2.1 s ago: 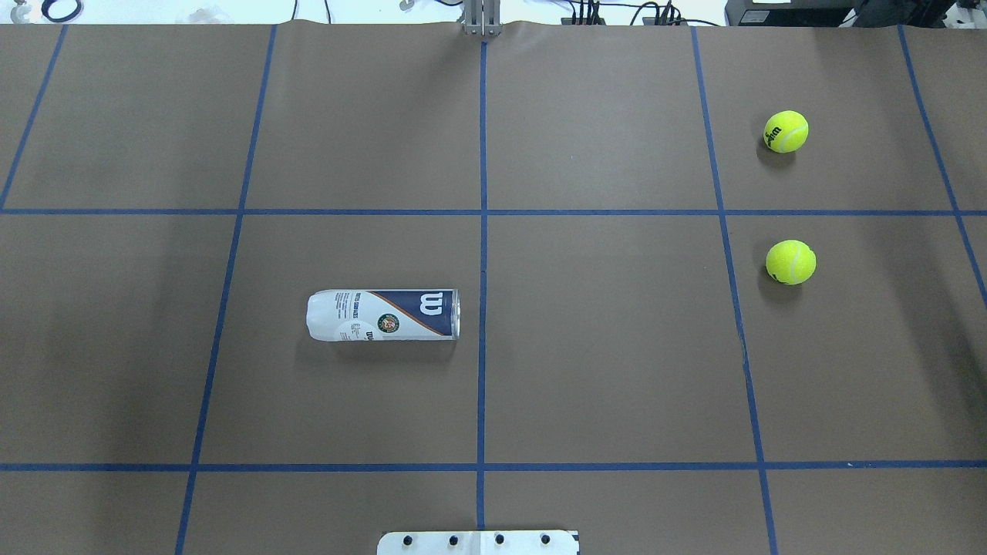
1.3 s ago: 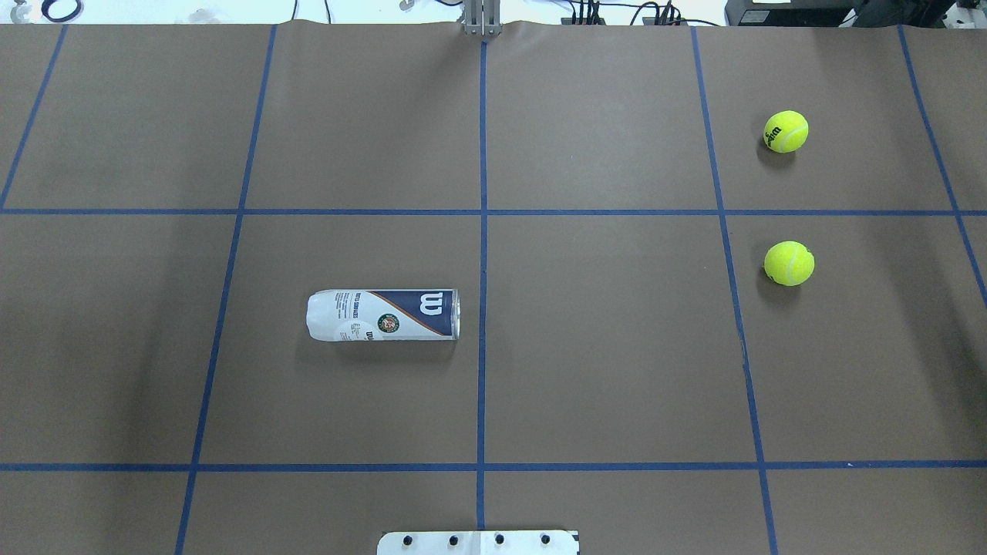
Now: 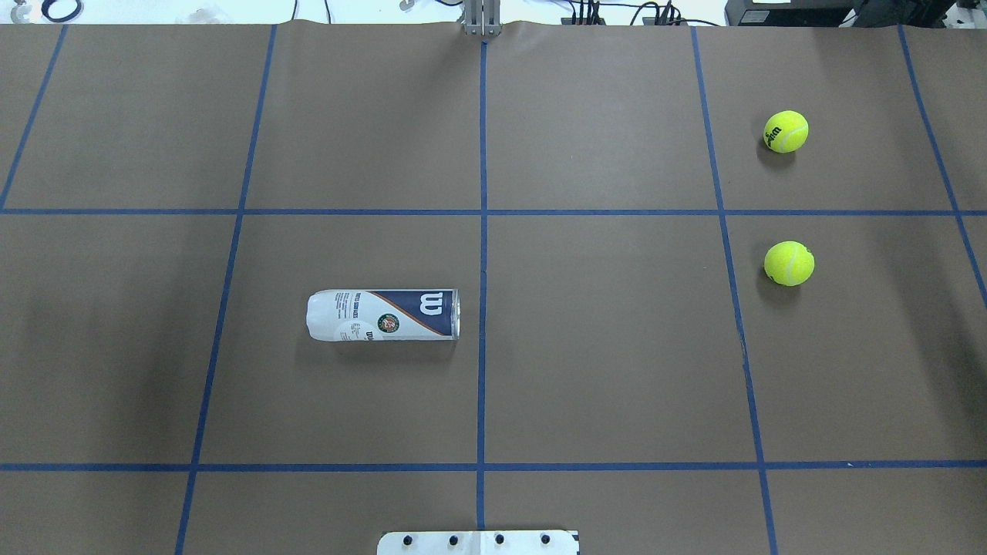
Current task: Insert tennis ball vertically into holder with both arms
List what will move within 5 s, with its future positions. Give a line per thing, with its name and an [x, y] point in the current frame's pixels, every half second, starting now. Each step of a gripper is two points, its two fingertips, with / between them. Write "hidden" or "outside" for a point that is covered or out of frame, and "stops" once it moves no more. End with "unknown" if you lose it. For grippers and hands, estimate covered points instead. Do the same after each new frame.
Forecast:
robot's left gripper: outside outside [13, 138]/[52, 170] [167, 140]/[193, 180] [311, 171]/[327, 220] [398, 195]/[405, 250] [433, 230]/[434, 288] [442, 261]/[439, 319] [448, 274]/[444, 331] [451, 281]/[447, 337] [451, 284]/[447, 340]

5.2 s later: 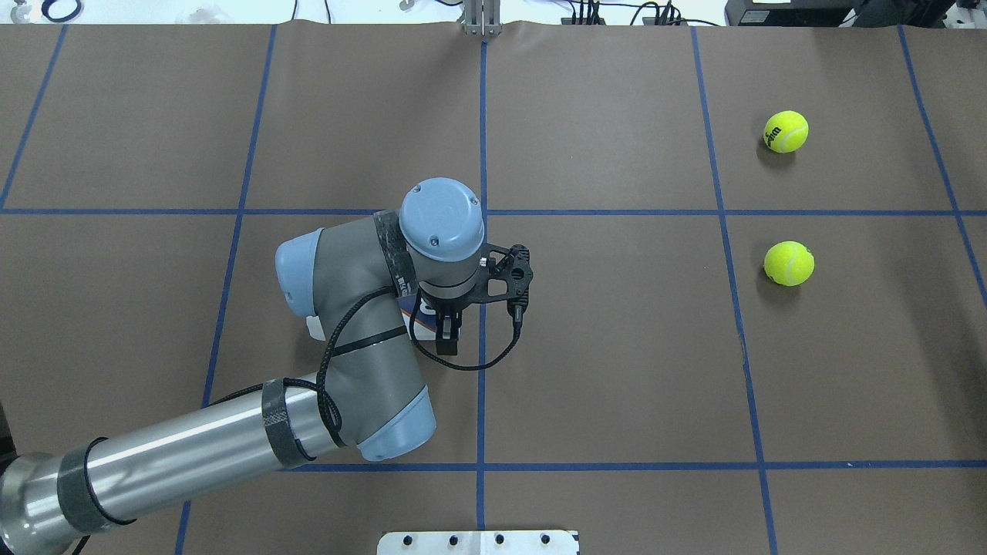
tennis ball can: [384, 315] [384, 315] [384, 315] [384, 315] [385, 311] [411, 267] [462, 227] [475, 206] [467, 196] [465, 199] [471, 213]
robot's left gripper: [451, 285]/[447, 340] [453, 285]/[449, 339] [452, 288]/[449, 342] [451, 291]/[448, 343] [452, 292]/[449, 338] [473, 244]/[472, 293] [520, 173]/[530, 227] [516, 142]/[537, 196] [475, 132]/[502, 184] [470, 136]/[496, 188] [482, 159]/[510, 210]
robot's right gripper: outside outside outside outside outside outside outside outside outside [975, 205]/outside [886, 211]/[934, 213]

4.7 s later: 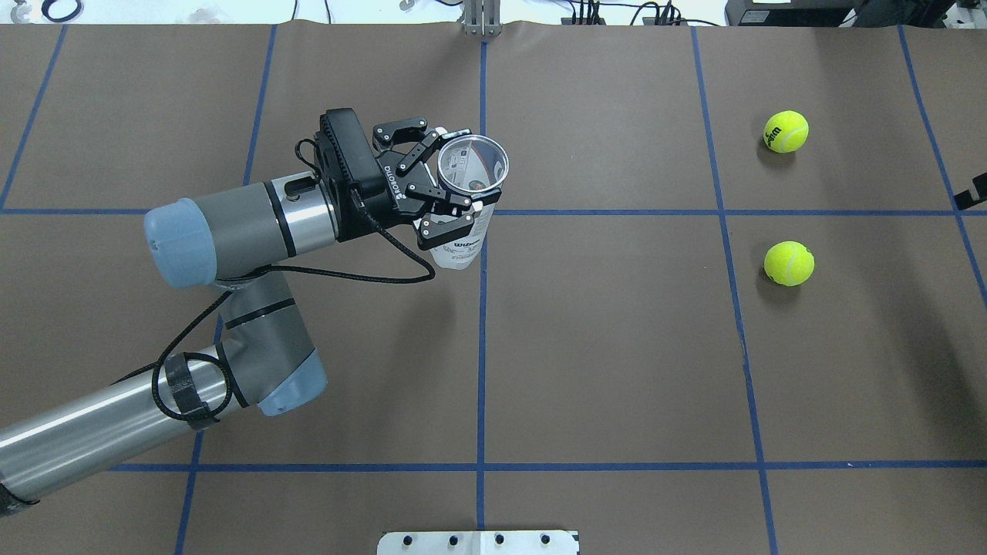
tennis ball can: [466, 200] [474, 219] [481, 238] [481, 241] [480, 244] [480, 248] [484, 256] [485, 262] [483, 271] [484, 280] [484, 281]
yellow tennis ball: [790, 264] [790, 264] [789, 264] [785, 264] [780, 264] [761, 243] [703, 194] [620, 170] [546, 181] [509, 206] [499, 224]
robot's left gripper: [473, 140]/[499, 192] [484, 166]/[512, 216] [480, 181]/[508, 230] [478, 188]/[506, 237] [478, 190]/[506, 238] [478, 194]/[506, 242] [484, 205]/[512, 254] [483, 208]/[510, 256] [481, 220]/[508, 268] [482, 228]/[509, 275] [483, 229]/[509, 277]
robot's right gripper: [951, 207]/outside [859, 213]/[908, 217] [797, 223]/[847, 231] [751, 253]/[802, 260] [746, 270]/[795, 275] [737, 250]/[774, 256] [680, 189]/[721, 200] [578, 170]/[622, 192] [505, 177]/[552, 204] [474, 202]/[522, 228] [465, 221]/[512, 246]

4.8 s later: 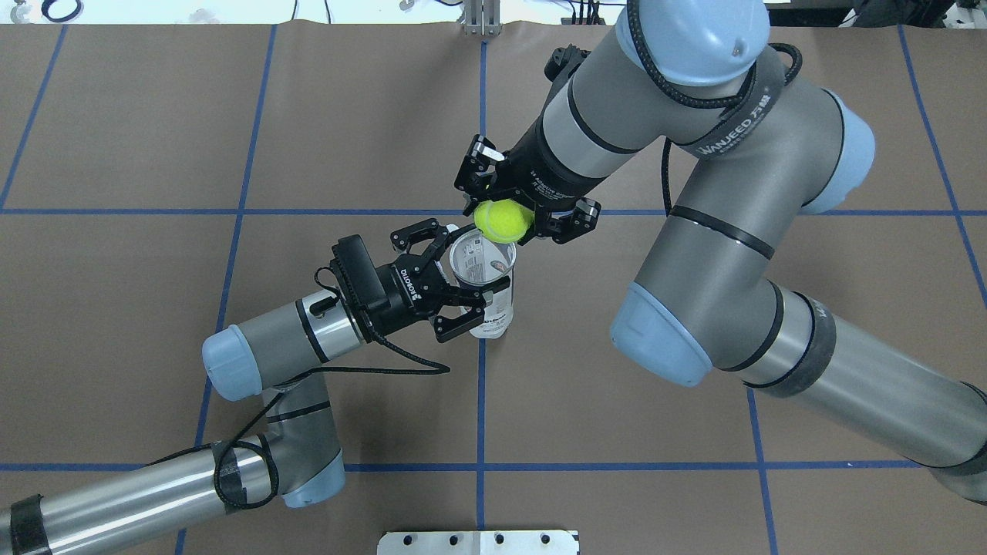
yellow tennis ball: [503, 216] [495, 236] [492, 248] [490, 256] [489, 258] [488, 269] [486, 289] [484, 306] stops
robot's right gripper: [469, 212]/[517, 238] [460, 233]/[508, 257] [458, 245]/[506, 268] [457, 252]/[505, 274] [456, 254]/[504, 276] [449, 248]/[514, 278] [449, 245]/[517, 277] [511, 213]/[575, 247] [653, 125]/[713, 147] [743, 84]/[798, 95] [755, 93]/[807, 99]

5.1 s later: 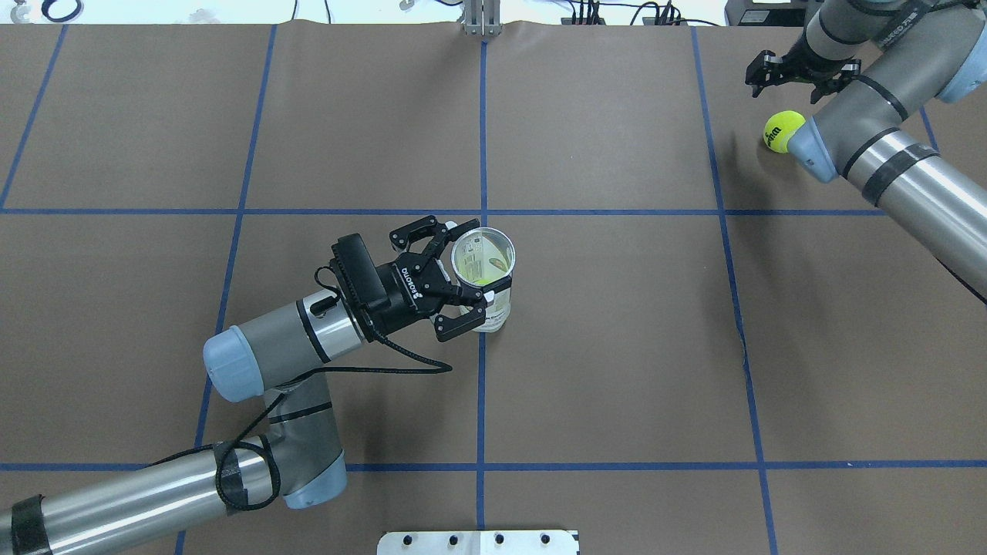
yellow tennis ball with logo: [785, 131] [785, 131] [787, 132] [786, 133] [783, 131] [767, 116] [716, 119] [626, 179] [540, 226] [494, 247] [484, 245]
robot's right gripper: [753, 97]/[806, 103] [764, 120]/[817, 122] [760, 125]/[812, 126] [757, 130]/[807, 131] [760, 133]/[800, 134] [746, 114]/[784, 117] [693, 102]/[737, 119] [589, 171]/[637, 199] [490, 225]/[539, 253] [464, 232]/[513, 259] [459, 230]/[507, 257]

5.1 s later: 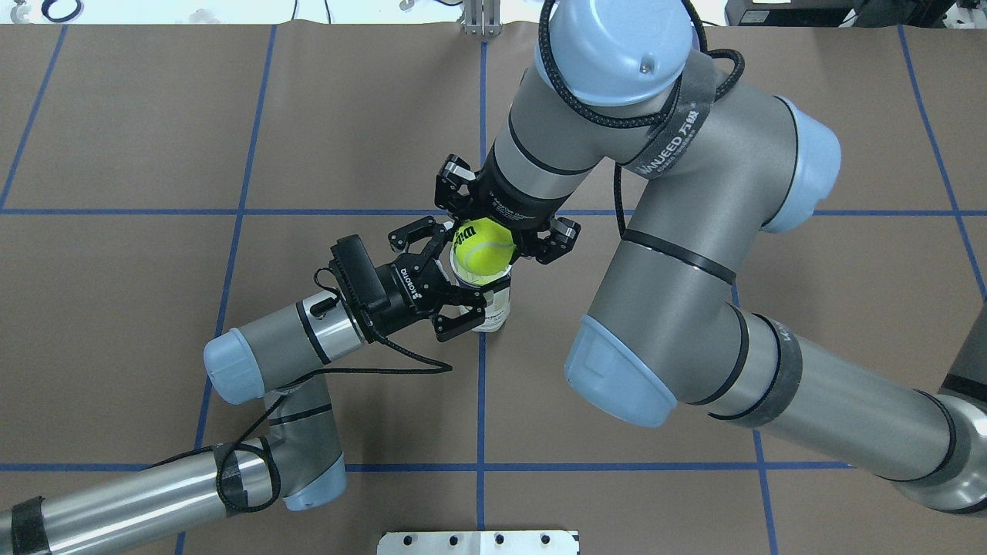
yellow tennis ball with logo: [483, 245] [482, 265] [481, 279] stops
robot's left gripper: [479, 225]/[509, 276] [478, 225]/[509, 277] [479, 225]/[509, 277] [447, 216]/[481, 274] [308, 192]/[347, 251] [187, 99]/[240, 134] [101, 55]/[161, 74] [25, 71]/[84, 79] outside outside outside
robot's right gripper: [458, 230]/[507, 257] [450, 224]/[518, 261] [451, 225]/[519, 262] [472, 211]/[538, 248] [569, 190]/[633, 220] [717, 165]/[783, 179] [815, 161]/[879, 168] [866, 167]/[928, 173] [952, 163]/outside outside outside

